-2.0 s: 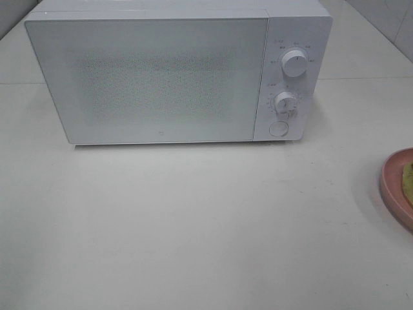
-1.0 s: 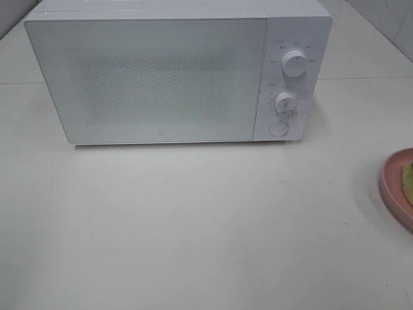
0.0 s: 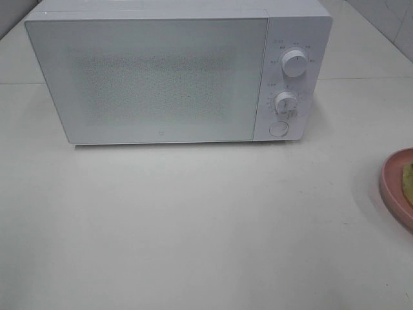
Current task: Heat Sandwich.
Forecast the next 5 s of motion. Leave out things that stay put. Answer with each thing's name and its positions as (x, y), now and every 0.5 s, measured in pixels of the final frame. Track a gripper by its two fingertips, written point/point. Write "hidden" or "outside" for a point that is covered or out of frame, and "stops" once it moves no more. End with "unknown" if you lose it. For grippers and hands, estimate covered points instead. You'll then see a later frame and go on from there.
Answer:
black robot gripper: outside outside outside (384, 81)/(386, 76) (361, 83)/(365, 76) (327, 101)/(330, 94) (302, 121)/(306, 115) (289, 134)/(294, 131) (289, 129)/(294, 129) (289, 125)/(294, 126) (297, 129)/(300, 134)

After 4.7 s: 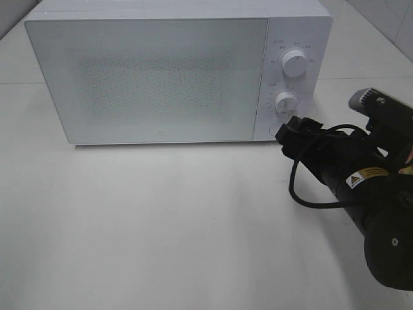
white microwave door: (154, 80) (154, 80) (154, 80) (154, 80) (154, 80) (154, 80) (153, 85) (153, 91) (143, 111) (119, 129) (99, 143)
black robot gripper: (288, 123)/(294, 125) (302, 134)/(304, 139) (305, 141)/(306, 148) (294, 134)/(295, 140) (281, 131)/(282, 137) (278, 129)/(278, 134) (277, 128)/(277, 133) stops

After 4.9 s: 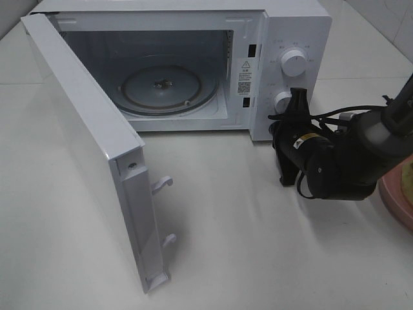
black robot gripper: (276, 126)/(276, 131) (274, 127)/(275, 132) (275, 130)/(276, 135) (283, 144)/(285, 149) (292, 173)/(296, 177) (317, 193)/(323, 195) (342, 213)/(350, 212) (362, 194)/(383, 181) (386, 187)/(412, 173) (376, 203)/(409, 187) (364, 214)/(401, 196)

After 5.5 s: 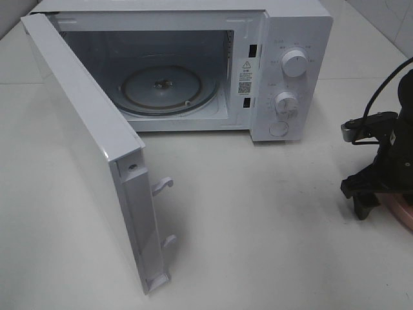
pink plate with sandwich: (412, 191) (412, 190) (412, 187) hidden hidden hidden hidden (412, 170) (403, 183) (383, 195) (359, 195)
black robot gripper: (361, 218)/(401, 197) (390, 213)/(399, 204) (392, 214)/(400, 205) (398, 212)/(405, 203) (404, 209)/(410, 201) (408, 213)/(412, 205) (407, 213)/(412, 205) (403, 215)/(407, 206) (387, 226)/(391, 216) (369, 235)/(372, 223) (352, 234)/(355, 220)

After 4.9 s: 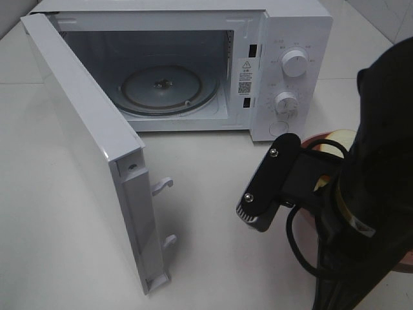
pink plate with sandwich: (366, 199) (333, 179) (301, 159) (273, 146) (243, 142) (219, 142) (226, 138) (227, 141) (222, 141) (217, 138) (181, 122)
black robot gripper: (356, 239)/(359, 225) (337, 215)/(339, 201) (317, 192)/(320, 176) (298, 177)/(299, 162) (277, 172)/(276, 158) (265, 168)/(263, 154) (268, 163)/(267, 150) (272, 162)/(270, 150) (269, 161)/(268, 149) (264, 158)/(263, 147) (222, 140)/(221, 130)

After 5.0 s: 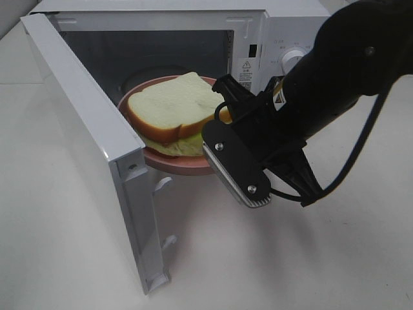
pink plate with sandwich: (181, 122) (162, 110) (153, 104) (148, 97) (142, 84) (147, 73) (151, 68) (155, 72) (159, 76) stops
black robot gripper: (222, 140)/(221, 130) (198, 126)/(197, 116) (184, 121)/(182, 111) (173, 113)/(172, 105) (165, 99)/(164, 91) (164, 91)/(164, 83) (164, 87)/(163, 79) (165, 90)/(165, 82) (167, 92)/(166, 85) (169, 103)/(168, 79) (174, 108)/(173, 79)

